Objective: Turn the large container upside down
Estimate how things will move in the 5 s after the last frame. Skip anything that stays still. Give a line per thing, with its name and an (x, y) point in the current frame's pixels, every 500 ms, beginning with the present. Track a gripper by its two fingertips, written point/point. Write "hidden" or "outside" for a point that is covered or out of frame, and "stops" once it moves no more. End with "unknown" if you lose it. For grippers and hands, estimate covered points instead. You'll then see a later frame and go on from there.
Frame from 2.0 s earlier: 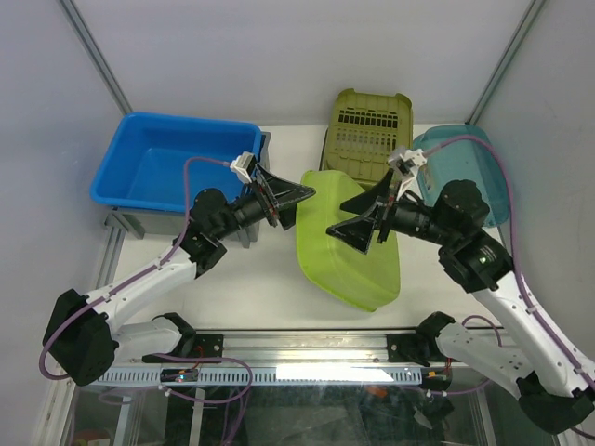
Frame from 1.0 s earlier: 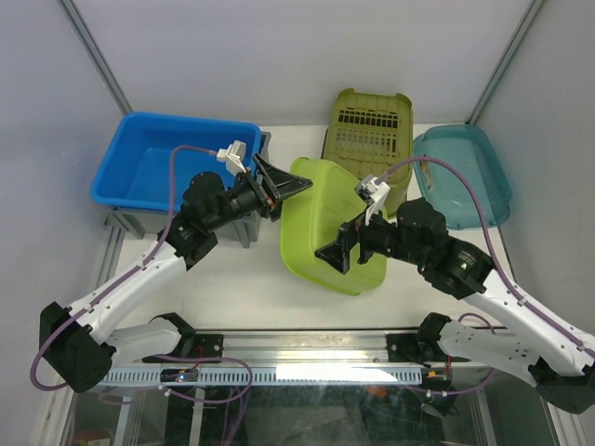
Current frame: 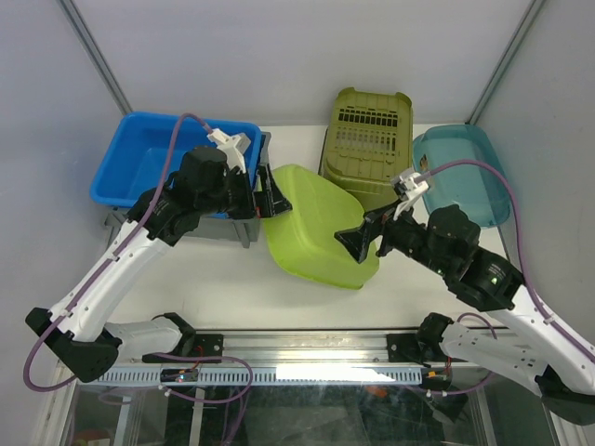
lime green tub: (321, 228) (320, 262) (335, 296) (347, 291) (375, 282) (421, 274) (453, 271) stops
blue tub: (178, 167) (178, 167) (178, 167) (178, 167) (178, 167) (178, 167) (178, 167) (178, 167) (178, 167) (178, 167) (196, 155)
robot's left gripper: (261, 209)/(291, 206) (225, 212)/(261, 210) (255, 256)/(289, 256) (267, 300)/(297, 289) (305, 271)/(332, 268) (357, 260)/(380, 261) (379, 262)/(402, 262) (306, 220)/(339, 228) (229, 163)/(264, 161) (230, 171)/(256, 172) (246, 171)/(256, 171)
robot's right gripper: (337, 232)/(364, 214) (348, 215)/(380, 201) (348, 218)/(382, 208) (353, 212)/(388, 206) (360, 210)/(394, 206) (361, 214)/(395, 210) (382, 213)/(416, 215) (397, 200)/(428, 207) (376, 206)/(407, 212) (380, 209)/(410, 215) (379, 211)/(410, 217)

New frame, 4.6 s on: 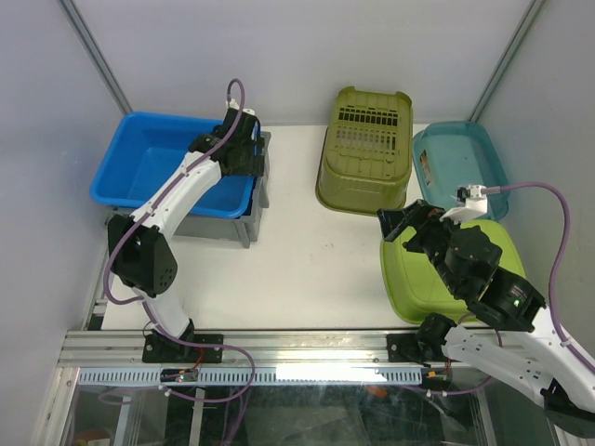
lime green tub: (452, 271) (452, 271) (452, 271) (452, 271) (452, 271) (452, 271) (452, 271) (452, 271) (454, 271) (461, 271) (464, 270)
blue tub: (178, 167) (203, 151) (227, 135) (266, 127) (309, 156) (310, 220) (304, 219) (292, 221) (297, 253) (323, 273) (319, 269)
robot's left gripper: (234, 171)/(258, 172) (250, 171)/(255, 171) (234, 113)/(240, 113) (244, 88)/(248, 90) (291, 112)/(291, 112) (290, 173)/(290, 170) (290, 197)/(288, 194) (242, 190)/(238, 186) (242, 210)/(238, 207) (253, 237)/(252, 233) (240, 239)/(240, 238)
robot's right gripper: (380, 209)/(410, 215) (380, 211)/(410, 217) (379, 211)/(409, 217) (389, 211)/(419, 220) (491, 198)/(515, 219) (471, 192)/(502, 212) (450, 187)/(482, 205) (441, 187)/(474, 203) (436, 187)/(468, 203) (432, 188)/(464, 203) (394, 195)/(427, 202)

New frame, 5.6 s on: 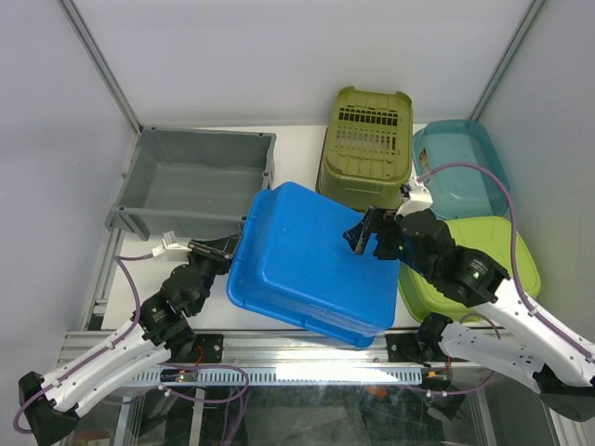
blue tub: (314, 264) (321, 261) (326, 260) (326, 260) (322, 252) (309, 252) (299, 256) (299, 256) (299, 256) (303, 260) (307, 266)
large grey crate: (195, 185) (195, 185) (195, 185) (195, 185) (194, 173) (194, 161) (195, 157) (195, 158) (195, 158) (242, 139) (299, 115)
robot's left gripper: (238, 234)/(238, 232) (247, 239)/(262, 226) (208, 187)/(243, 173) (197, 202)/(236, 203) (192, 218)/(227, 217) (202, 164)/(235, 160) (243, 133)/(275, 126) (251, 142)/(274, 136) (263, 144)/(269, 142) (279, 142)/(284, 141) (298, 74)/(302, 72)

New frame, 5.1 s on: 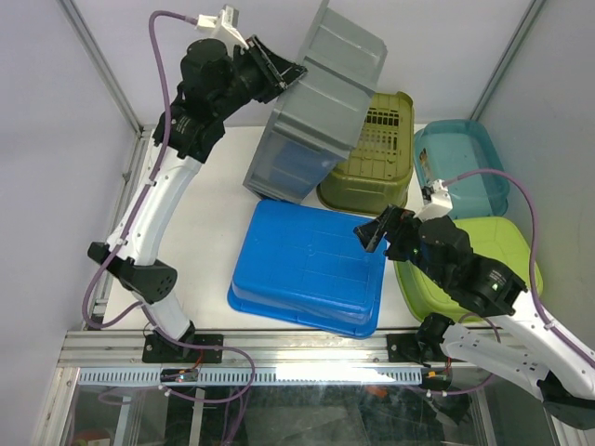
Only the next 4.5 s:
large grey crate: (314, 109) (284, 118) (251, 128) (237, 139) (229, 148) (221, 155) (228, 165) (232, 172) stops
robot's left gripper: (299, 69)/(302, 67) (230, 65)/(228, 61) (186, 106)/(182, 103) (165, 142)/(155, 136) (171, 167)/(146, 146) (151, 176)/(138, 147) (142, 197)/(147, 168) (135, 157)/(156, 132) (151, 188)/(184, 177) (175, 221)/(203, 212)
robot's right gripper: (356, 228)/(385, 233) (361, 230)/(390, 236) (363, 230)/(390, 236) (361, 231)/(389, 237) (358, 232)/(386, 238) (358, 233)/(386, 239) (352, 232)/(380, 237) (348, 232)/(377, 236) (369, 197)/(409, 196) (396, 175)/(430, 185)

